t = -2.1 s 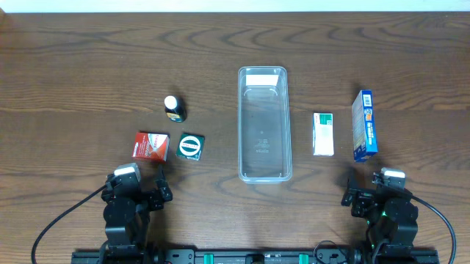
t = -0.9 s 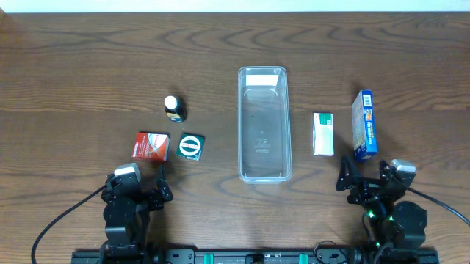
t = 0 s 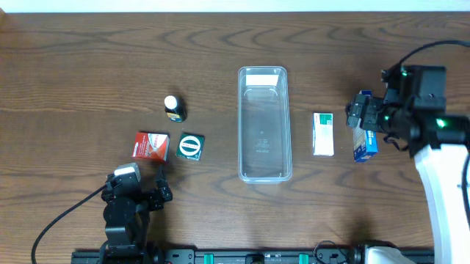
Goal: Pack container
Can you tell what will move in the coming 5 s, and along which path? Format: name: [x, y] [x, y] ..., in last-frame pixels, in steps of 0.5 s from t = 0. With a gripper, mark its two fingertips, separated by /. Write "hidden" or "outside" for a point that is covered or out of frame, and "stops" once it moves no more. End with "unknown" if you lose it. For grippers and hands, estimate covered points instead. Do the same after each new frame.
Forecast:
blue and white box: [364, 125] [364, 125] [365, 120] [340, 99] [282, 85] [261, 93] [261, 98] [257, 102] [251, 109] [246, 113] [246, 113]
robot's right gripper: [349, 108]/[386, 116] [354, 114]/[382, 123] [362, 120]/[370, 122] [354, 86]/[354, 87] [275, 84]/[275, 84] [262, 90]/[264, 90] [264, 98]/[266, 98] [260, 101]/[261, 101] [254, 105]/[260, 106] [253, 101]/[263, 103] [239, 104]/[239, 104]

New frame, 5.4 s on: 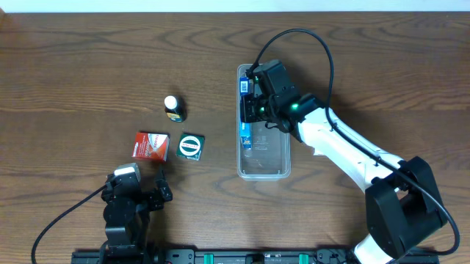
blue and white box: [245, 113] [254, 110] [262, 118] [262, 118] [262, 118] [262, 118] [262, 117] [260, 111] stops
robot's right gripper: [242, 106]/[242, 106] [264, 106]/[264, 106] [276, 105]/[276, 105] [307, 94]/[335, 100] [316, 104]/[319, 104] [258, 133]/[258, 133] [255, 152]/[255, 152] [257, 141]/[257, 141] [258, 143]/[258, 143] [248, 140]/[248, 140] [247, 144]/[247, 144]

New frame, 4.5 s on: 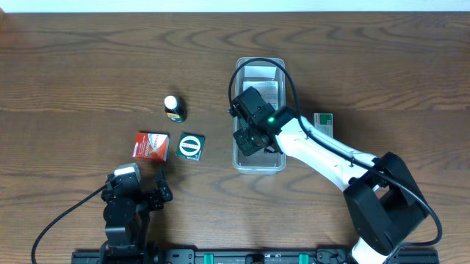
slim white and green box: [323, 134] [323, 134] [323, 134] [323, 134] [323, 134] [323, 134] [324, 131] [309, 110] [264, 89] [249, 103] [248, 103]
robot's right gripper: [247, 140]/[247, 140] [247, 144]/[247, 144] [253, 132]/[253, 132] [255, 132]/[261, 130] [303, 113]/[340, 118] [308, 137]/[338, 143] [317, 139]/[329, 142] [313, 109]/[326, 111] [256, 96]/[268, 96] [243, 94]/[264, 97] [270, 87]/[296, 89]

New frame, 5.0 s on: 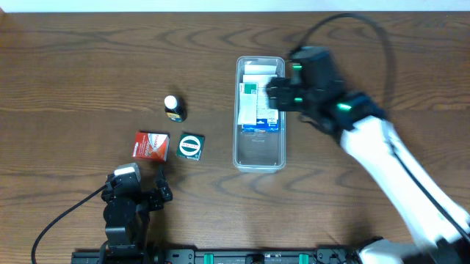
red and white box: [151, 146] [151, 146] [151, 146] [151, 146] [151, 146] [151, 146] [151, 146] [147, 146] [149, 141] [157, 129] [213, 123]
robot's left gripper: [125, 166]/[163, 162] [123, 164]/[162, 160] [127, 161]/[166, 159] [122, 122]/[162, 117] [131, 137]/[167, 135] [138, 139]/[171, 142] [139, 134]/[172, 137] [134, 138]/[165, 139] [139, 144]/[163, 145] [139, 123]/[165, 123] [211, 110]/[236, 116]
robot's right gripper: [270, 87]/[296, 89] [364, 101]/[403, 120] stops

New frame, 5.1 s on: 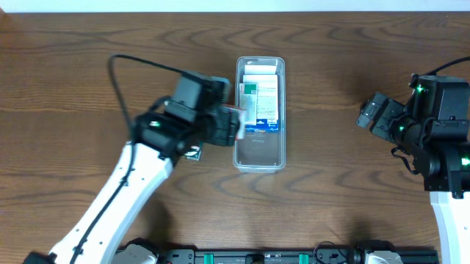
red and white box: [226, 122] [258, 138] [259, 149] stops
robot's left gripper: [223, 112]/[248, 119] [256, 130]/[280, 137] [257, 139]/[281, 142] [252, 140]/[282, 144] [258, 130]/[294, 135] [180, 104]/[219, 99] [156, 96]/[191, 91] [165, 91]/[188, 90] [171, 91]/[181, 90] [174, 92]/[183, 92] [219, 100]/[230, 102]

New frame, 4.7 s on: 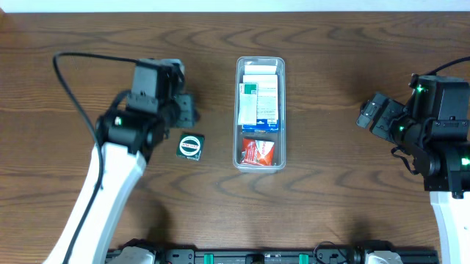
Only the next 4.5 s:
dark green box with white circle: [190, 146] hidden [190, 146] [190, 146] [190, 146] [190, 146] [190, 146] [190, 146] [189, 147] [187, 137]
robot's left gripper: [185, 92]/[195, 93] [242, 106]/[252, 107] [254, 110]/[263, 111] [252, 116]/[261, 116] [249, 114]/[266, 114] [233, 100]/[263, 102] [155, 119]/[196, 119] [177, 133]/[210, 139] [185, 140]/[208, 144] [181, 142]/[201, 145]

